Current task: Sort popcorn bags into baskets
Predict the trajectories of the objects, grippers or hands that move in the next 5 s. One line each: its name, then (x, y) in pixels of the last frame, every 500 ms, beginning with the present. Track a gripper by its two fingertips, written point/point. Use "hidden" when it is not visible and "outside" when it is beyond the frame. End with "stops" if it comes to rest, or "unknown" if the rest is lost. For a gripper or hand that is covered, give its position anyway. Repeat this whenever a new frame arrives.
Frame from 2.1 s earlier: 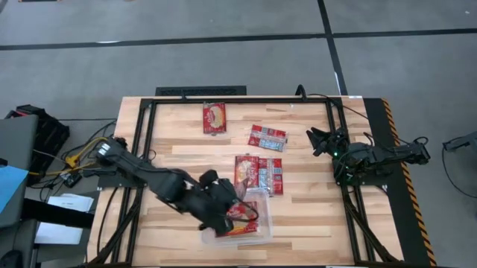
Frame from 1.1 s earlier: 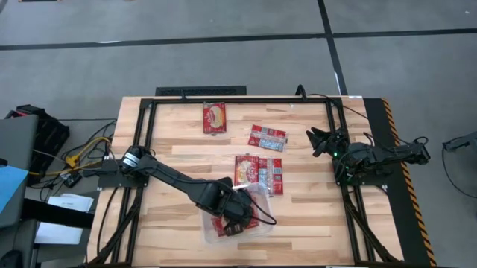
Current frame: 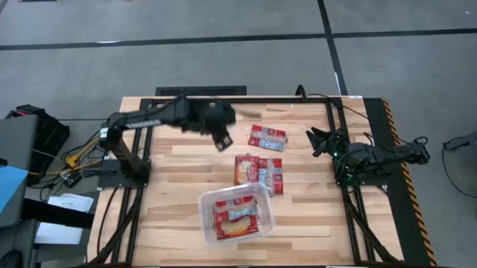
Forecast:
red popcorn bag: hidden hidden hidden (215, 118) (219, 121) (224, 124) (229, 126) (223, 161) (224, 192) (231, 207) (233, 211)
robot's left gripper: (218, 119)/(225, 129) (207, 112)/(215, 117) (204, 115)/(211, 118) (202, 119)/(210, 120) (208, 124)/(215, 125) (214, 129)/(215, 129) (221, 121)/(221, 121) (215, 156)/(215, 156) (219, 183)/(219, 183) (228, 192)/(228, 192) (230, 201)/(230, 201)
robot's right gripper: (307, 131)/(312, 128) (307, 131)/(312, 127) (310, 124)/(317, 122) (315, 119)/(321, 118) stops

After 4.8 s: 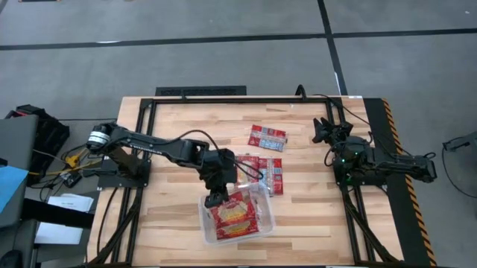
red popcorn bag: (233, 209) (234, 213) (234, 217) stops
red popcorn bag: (247, 172) (247, 172) (247, 172) (247, 172) (247, 172) (247, 172) (247, 172) (250, 173) (252, 172) (247, 165) (235, 162)
robot's left gripper: (229, 199)/(229, 199) (233, 203)/(233, 203) (235, 203)/(234, 204) (234, 193)/(234, 197) (241, 144)/(242, 150) (232, 151)/(239, 160) (235, 154)/(245, 160) (238, 164)/(247, 166) (240, 168)/(241, 168) (244, 148)/(244, 148) (229, 141)/(229, 141)

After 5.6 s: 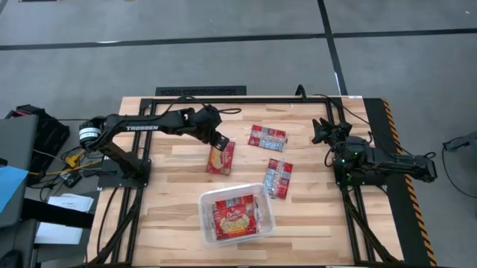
red popcorn bag: (221, 157) (221, 157) (223, 157) (227, 158) (234, 158) (228, 156) (229, 153) (230, 191) (234, 212) (233, 219) (233, 221)
robot's left gripper: (222, 140)/(222, 140) (205, 145)/(215, 151) (204, 153)/(217, 156) (213, 159)/(225, 161) (221, 159)/(222, 159) (225, 151)/(225, 151) (225, 145)/(225, 145) (228, 179)/(228, 179) (236, 205)/(236, 205) (235, 208)/(235, 211) (246, 185)/(248, 192)

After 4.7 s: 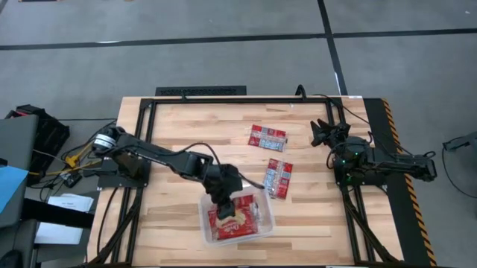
red and blue popcorn bag: (268, 138) (268, 138) (268, 138) (268, 138) (267, 138) (261, 141) (255, 146) stops
robot's left gripper: (234, 208)/(236, 214) (254, 143)/(257, 152) (262, 138)/(266, 148) (267, 141)/(268, 151) (259, 151)/(259, 152) (264, 150)/(264, 150) (254, 139)/(254, 139) (248, 143)/(250, 149) (228, 146)/(231, 154) (212, 114)/(218, 120) (221, 130)/(227, 131)
robot's right gripper: (311, 121)/(318, 119) (311, 121)/(318, 119) (311, 121)/(318, 119) (311, 121)/(318, 119) (311, 121)/(318, 120) (311, 121)/(318, 120) (311, 121)/(318, 120) (305, 127)/(311, 124) (291, 137)/(299, 132) (273, 147)/(279, 146) (272, 151)/(279, 151)

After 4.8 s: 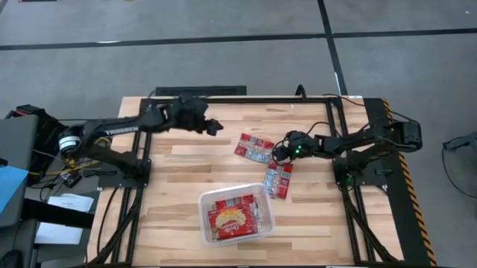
red and blue popcorn bag: (254, 148) (253, 148) (249, 147) (247, 142) (246, 136) (244, 130) (241, 156) (237, 182) (233, 208) (236, 213) (239, 218)
robot's left gripper: (217, 124)/(223, 126) (231, 141)/(236, 141) (229, 144)/(234, 145) (229, 146)/(232, 146) (233, 140)/(233, 140) (230, 132)/(230, 132) (217, 167)/(217, 167) (217, 188)/(217, 188) (223, 207)/(223, 207) (222, 217)/(224, 219) (212, 224)/(218, 227)
robot's right gripper: (271, 153)/(278, 152) (266, 151)/(274, 151) (258, 152)/(266, 150) (252, 152)/(259, 150) (254, 147)/(261, 144) (262, 133)/(267, 131) (277, 138)/(279, 135) (278, 153)/(281, 148) (280, 162)/(282, 156) stops

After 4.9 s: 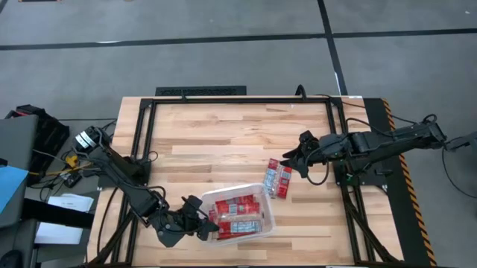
red and blue popcorn bag: (277, 179) (278, 179) (277, 179) (262, 177) (252, 168) (251, 168) (248, 168) (244, 168) (241, 168) (241, 162) (241, 155)
robot's left gripper: (215, 226)/(220, 229) (204, 192)/(209, 194) (198, 148)/(204, 149) (194, 140)/(201, 142) (201, 143)/(206, 143) (204, 142)/(208, 142) (211, 148)/(215, 148) (221, 150)/(225, 149) (225, 156)/(230, 156) (229, 161)/(231, 162) (233, 153)/(233, 153)
robot's right gripper: (281, 163)/(283, 156) (298, 160)/(307, 156) (287, 176)/(297, 173) (268, 177)/(278, 176) (255, 157)/(262, 158) (253, 164)/(255, 163) (264, 177)/(264, 177) (257, 172)/(257, 171) (256, 170)/(257, 169) (253, 168)/(254, 167) (258, 151)/(258, 151)

